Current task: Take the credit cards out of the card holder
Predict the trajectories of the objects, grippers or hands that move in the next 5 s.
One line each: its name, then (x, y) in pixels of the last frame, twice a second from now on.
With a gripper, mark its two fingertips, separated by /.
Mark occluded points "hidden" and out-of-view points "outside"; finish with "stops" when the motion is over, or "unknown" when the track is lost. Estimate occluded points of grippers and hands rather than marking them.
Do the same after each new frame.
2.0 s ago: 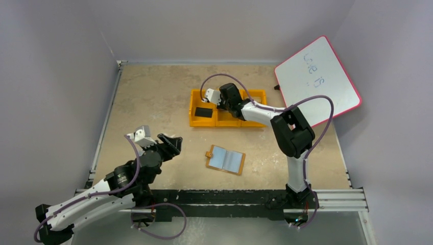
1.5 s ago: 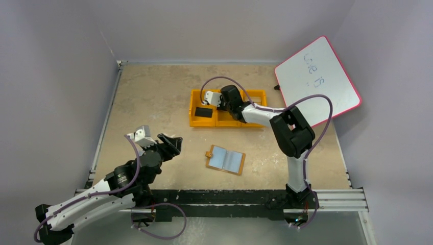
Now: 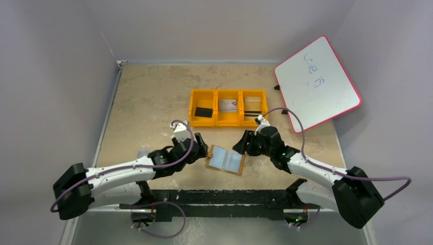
robot's left gripper: (194, 148)/(207, 146) (205, 153)/(217, 151) (208, 153)/(215, 153) (211, 155)/(215, 155) (211, 154)/(215, 154) (199, 148)/(205, 147) (217, 149)/(222, 148) (224, 153)/(230, 153) (225, 155)/(231, 155) stops
robot's right gripper: (233, 146)/(242, 147) (233, 152)/(241, 154) (232, 155)/(239, 156) (230, 150)/(236, 150) (222, 155)/(228, 155) (218, 149)/(225, 149) (234, 156)/(239, 156) (236, 159)/(240, 159) (235, 158)/(238, 159) stops

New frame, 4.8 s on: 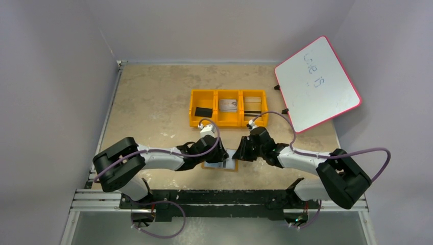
silver card with black stripe: (229, 159) (228, 159) (227, 158) (225, 158) (225, 159) (225, 159) (224, 159) (223, 159) (222, 159) (218, 159) (215, 159)
robot's left gripper: (223, 157)/(228, 156) (222, 157)/(227, 156) (221, 157)/(223, 156) (219, 157)/(219, 157) (218, 157)/(219, 157) (219, 157)/(222, 156) (220, 157)/(220, 157) (219, 156)/(219, 156) (217, 156)/(217, 156) (212, 155)/(212, 155) (211, 154)/(211, 154)

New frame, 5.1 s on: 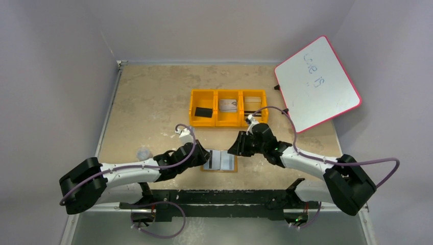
silver card with black stripe: (214, 160) (214, 160) (214, 160) (217, 157) (220, 152) (231, 127) hidden hidden hidden hidden hidden
robot's left gripper: (210, 154)/(211, 154) (207, 159)/(208, 158) (208, 158)/(209, 158) (210, 158)/(210, 158) (206, 157)/(206, 157) (199, 151)/(204, 149) (187, 146)/(195, 142) (171, 142)/(181, 136) (159, 136)/(172, 132) stops
robot's right gripper: (228, 151)/(232, 151) (221, 157)/(224, 157) (217, 158)/(219, 158) (217, 156)/(217, 156) (221, 150)/(221, 150) (235, 126)/(235, 126) (239, 112)/(239, 112) (232, 104)/(232, 104) (229, 102)/(229, 102) (229, 100)/(229, 100) (228, 99)/(228, 97)

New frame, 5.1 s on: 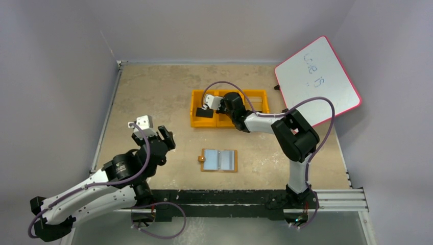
robot's left gripper: (157, 136)/(171, 133) (164, 139)/(178, 135) (196, 142)/(208, 140) (203, 146)/(215, 145) (198, 153)/(209, 151) (200, 156)/(209, 155) (200, 155)/(208, 154) (196, 147)/(205, 145) (213, 155)/(221, 154) (219, 155)/(227, 155) (218, 159)/(226, 158)
robot's right gripper: (228, 99)/(228, 97) (230, 92)/(236, 87) (228, 146)/(232, 146) (229, 154)/(233, 154) (230, 156)/(234, 157) (228, 153)/(229, 153) (228, 154)/(229, 154) (232, 154)/(234, 154) stops

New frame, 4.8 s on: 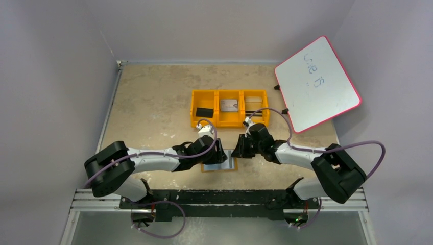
silver card with black stripe: (227, 160) (225, 159) (225, 159) (224, 160) (221, 159) (219, 160) (219, 160) (217, 160) (215, 161) stops
robot's left gripper: (218, 158)/(227, 157) (219, 158)/(226, 158) (220, 159)/(226, 157) (218, 157)/(224, 155) (216, 156)/(220, 155) (215, 157)/(216, 156) (215, 158)/(215, 158) (212, 159)/(212, 159) stops

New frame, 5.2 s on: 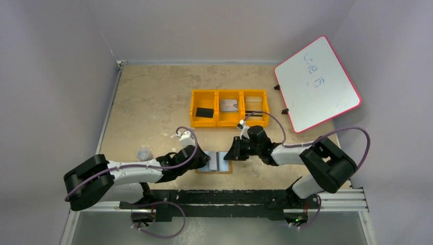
silver card with black stripe: (214, 161) (214, 160) (214, 160) (212, 154) (208, 147) (207, 143) (206, 140) (210, 141) (212, 141) stops
robot's left gripper: (210, 157)/(210, 157) (211, 156)/(211, 156) (214, 158)/(215, 158) (206, 153)/(206, 153) (205, 144)/(205, 144) (205, 140)/(205, 140) (204, 140)/(204, 140) (207, 139)/(207, 139) (210, 140)/(210, 140) stops
robot's right gripper: (223, 158)/(225, 158) (219, 158)/(221, 158) (219, 157)/(220, 157) (220, 157)/(221, 156) (219, 146)/(226, 145) (224, 140)/(231, 138) (230, 136)/(239, 132) (219, 143)/(222, 140) (217, 139)/(219, 136) stops

